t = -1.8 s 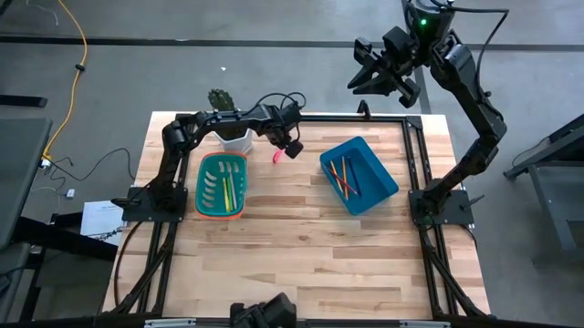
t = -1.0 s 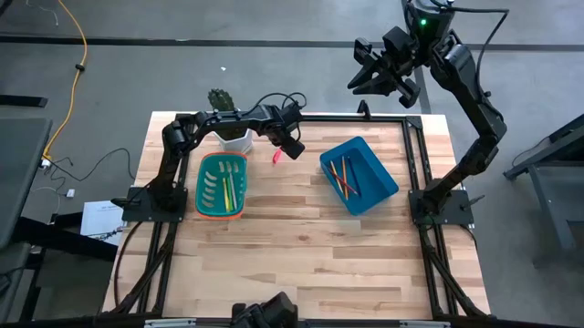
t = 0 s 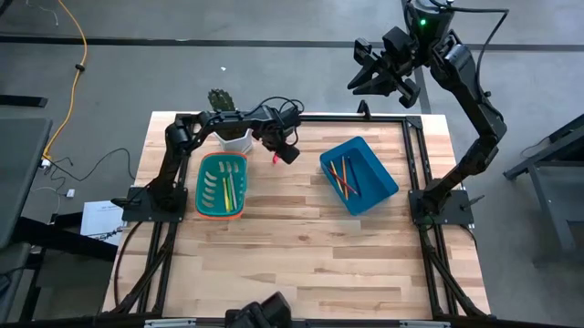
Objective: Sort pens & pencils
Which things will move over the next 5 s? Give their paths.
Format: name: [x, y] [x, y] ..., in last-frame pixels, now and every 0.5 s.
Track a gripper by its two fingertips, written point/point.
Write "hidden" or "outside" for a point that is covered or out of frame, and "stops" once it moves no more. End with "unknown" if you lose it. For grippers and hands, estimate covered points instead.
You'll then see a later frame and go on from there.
pink pen: [279, 149] [281, 151] [283, 153] [286, 154] [290, 152] [294, 150] [296, 148] [296, 149] [295, 136] [279, 130] [245, 147]
robot's left gripper: [277, 151]/[281, 154] [276, 153]/[280, 156] [276, 157]/[280, 160] [276, 158]/[279, 160] [278, 160]/[280, 162] [287, 150]/[288, 152] [289, 150]/[290, 152] [287, 151]/[288, 153] [282, 141]/[283, 143] [270, 132]/[270, 134] [229, 150]/[230, 152]
robot's right gripper: [354, 93]/[350, 89] [354, 93]/[350, 89] [354, 93]/[350, 89] [354, 93]/[350, 89] [353, 93]/[349, 89] [353, 93]/[349, 88] [353, 93]/[349, 89] [353, 93]/[349, 89] [353, 93]/[349, 89] [350, 90]/[347, 86] [338, 83]/[335, 78]

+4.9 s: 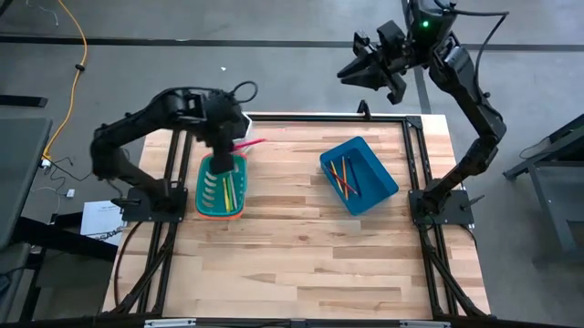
pink pen: [247, 144] [234, 161] [228, 173] [233, 176] [237, 185] stops
robot's left gripper: [236, 146]/[236, 148] [220, 168]/[221, 170] [218, 182]/[220, 183] [225, 191]/[226, 192] [226, 187]/[229, 188] [234, 176]/[236, 178] [229, 146]/[231, 150] [210, 166]/[210, 172] [203, 174]/[203, 179] [208, 182]/[208, 187] [219, 195]/[218, 200]
robot's right gripper: [342, 82]/[339, 78] [327, 91]/[325, 87] [327, 96]/[325, 92] [331, 109]/[328, 105] [333, 110]/[330, 106] [332, 110]/[330, 105] [318, 105]/[316, 101] [306, 102]/[304, 99] [302, 96]/[301, 93] [299, 93]/[299, 91] [297, 90]/[297, 89]

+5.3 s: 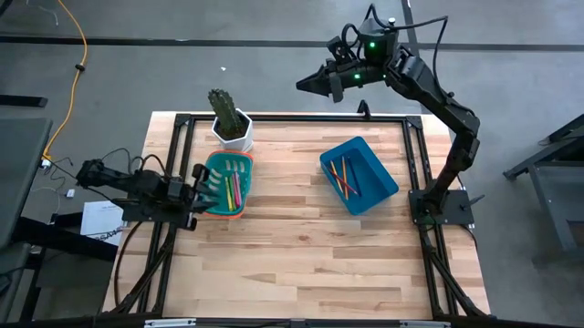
robot's left gripper: [222, 198]/[221, 203] [224, 214]/[222, 218] stops
robot's right gripper: [297, 88]/[297, 87] [297, 86]/[297, 85] [302, 84]/[301, 83] [411, 77]/[407, 72] [384, 136]/[380, 130] [404, 163]/[400, 157] [416, 184]/[412, 178] [408, 191]/[405, 186] [397, 194]/[394, 189] [390, 198]/[387, 194] [388, 200]/[385, 196]

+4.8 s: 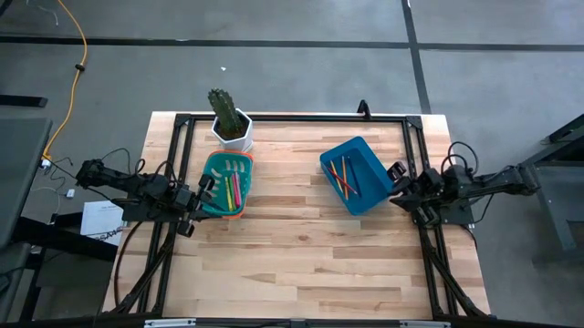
robot's right gripper: [389, 200]/[386, 196] [388, 201]/[385, 197] [388, 202]/[386, 197] [372, 214]/[370, 210] [364, 213]/[363, 210] stops

